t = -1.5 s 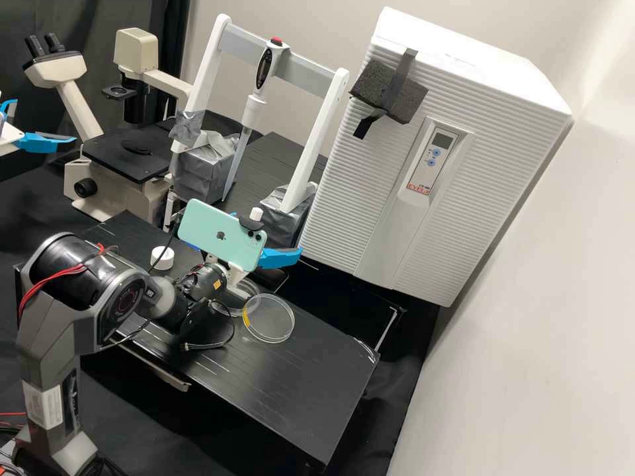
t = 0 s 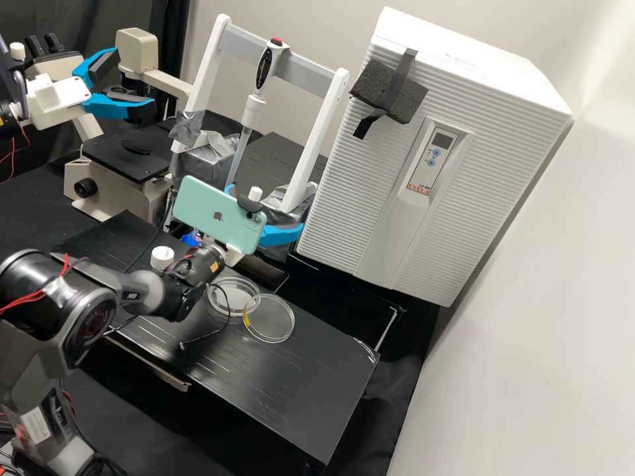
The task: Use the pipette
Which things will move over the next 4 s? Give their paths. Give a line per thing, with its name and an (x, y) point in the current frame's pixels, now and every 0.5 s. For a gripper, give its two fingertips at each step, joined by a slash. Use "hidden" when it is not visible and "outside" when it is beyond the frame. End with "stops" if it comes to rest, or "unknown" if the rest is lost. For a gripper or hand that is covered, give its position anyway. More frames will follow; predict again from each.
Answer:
robot's left gripper: (137, 105)/(105, 57) (153, 128)/(117, 81) (150, 123)/(113, 80) (147, 124)/(110, 81) (146, 124)/(110, 83) stops
robot's right gripper: (300, 225)/(236, 187) (300, 142)/(228, 106) (300, 118)/(228, 85) (281, 106)/(262, 98) (280, 105)/(261, 97) (275, 103)/(256, 95) stops

